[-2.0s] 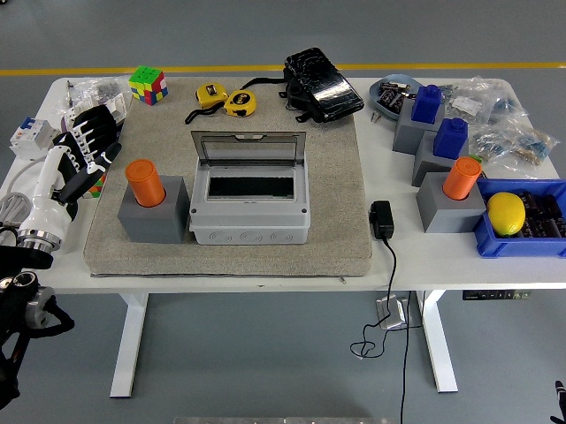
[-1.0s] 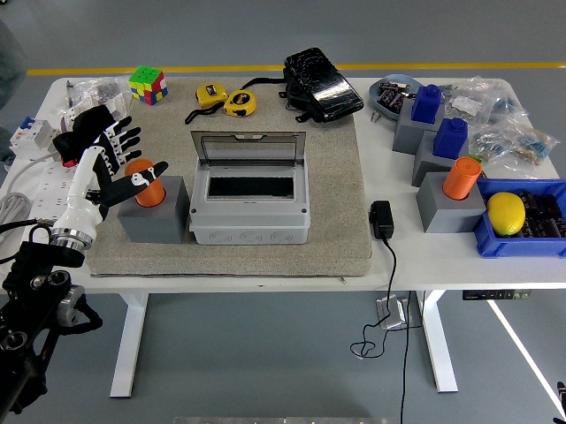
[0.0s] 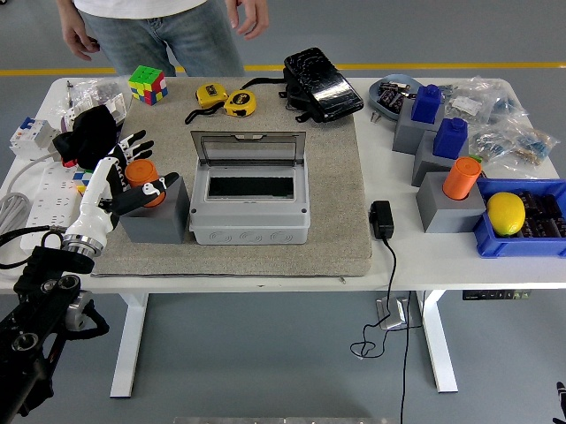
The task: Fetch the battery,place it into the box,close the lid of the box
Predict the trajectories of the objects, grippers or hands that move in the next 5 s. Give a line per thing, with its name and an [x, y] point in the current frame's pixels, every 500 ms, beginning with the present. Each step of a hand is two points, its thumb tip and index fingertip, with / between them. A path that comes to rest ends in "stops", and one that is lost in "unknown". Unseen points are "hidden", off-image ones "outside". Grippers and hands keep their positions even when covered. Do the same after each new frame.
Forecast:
orange cylindrical battery: [145, 183] [145, 183] [145, 183] [145, 183] [145, 183] [145, 183] [144, 187] [136, 193] [132, 190] [127, 173] [136, 135]
gray block with round hole: [154, 209] [154, 209] [154, 209] [154, 209] [154, 209] [154, 209] [154, 212] [149, 218] stops
left robot hand: [177, 176]/[144, 132] [177, 179]/[149, 140] [176, 177]/[155, 147] [177, 176]/[157, 149] [178, 175]/[157, 148] [179, 179]/[158, 150] [180, 182]/[159, 163] [179, 183]/[152, 176] [174, 174]/[146, 169] [172, 154]/[143, 150] [191, 131]/[156, 111]
human hand on the left: [94, 49]/[97, 50] [154, 21]/[153, 26] [176, 27]/[174, 33] [179, 34]/[175, 41] stops
human hand on the right: [234, 26]/[239, 33] [237, 115]/[240, 138] [241, 127]/[245, 148] [241, 125]/[247, 152] stops

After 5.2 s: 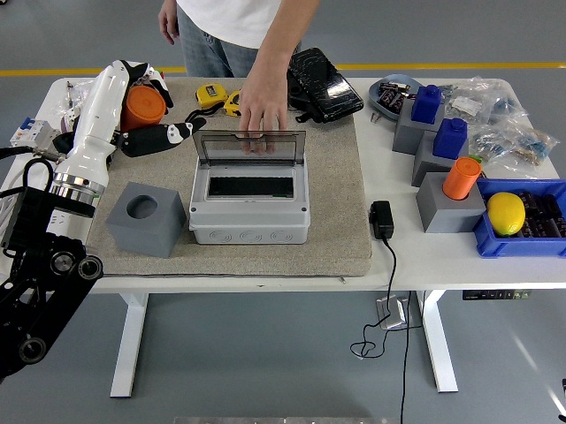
orange cylindrical battery: [143, 114] [223, 158] [252, 180] [251, 181] [268, 179] [281, 182] [274, 182] [275, 184] [275, 185] [268, 186] [254, 190]
left robot hand: [204, 121]/[166, 90] [276, 187]/[247, 141] [293, 208]/[277, 161] [288, 208]/[276, 163] [303, 204]/[292, 160] [316, 207]/[306, 163] [309, 207]/[300, 164] [312, 208]/[301, 165] [315, 208]/[302, 166] [315, 204]/[304, 161] [316, 195]/[310, 149]

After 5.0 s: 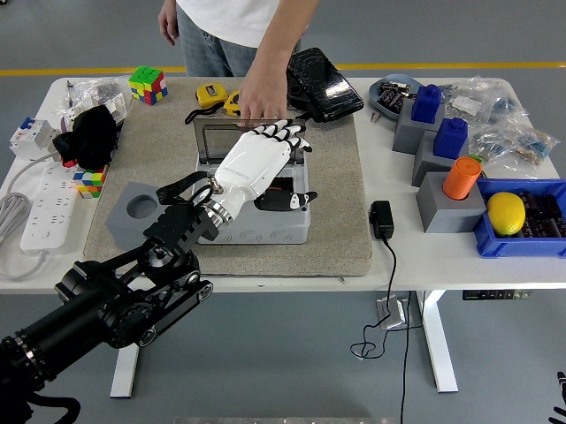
tinted transparent box lid: [249, 141] [249, 146] [249, 147] [249, 147] [249, 154] [250, 167] [250, 179] stops
left robot hand: [316, 195]/[310, 149] [313, 149]/[287, 77] [286, 127]/[258, 82] [269, 143]/[244, 118] [272, 163]/[247, 139] [271, 185]/[247, 157] [243, 153]/[224, 119] [164, 83]/[165, 53] [58, 79]/[97, 73] [44, 75]/[87, 71] [45, 76]/[86, 73]
human hand on the left: [176, 38]/[173, 45] [176, 38]/[173, 45] [176, 38]/[172, 45] [175, 38]/[171, 45] [175, 38]/[172, 45] [176, 38]/[172, 45] [155, 28]/[153, 35] [125, 14]/[124, 19] outside outside outside

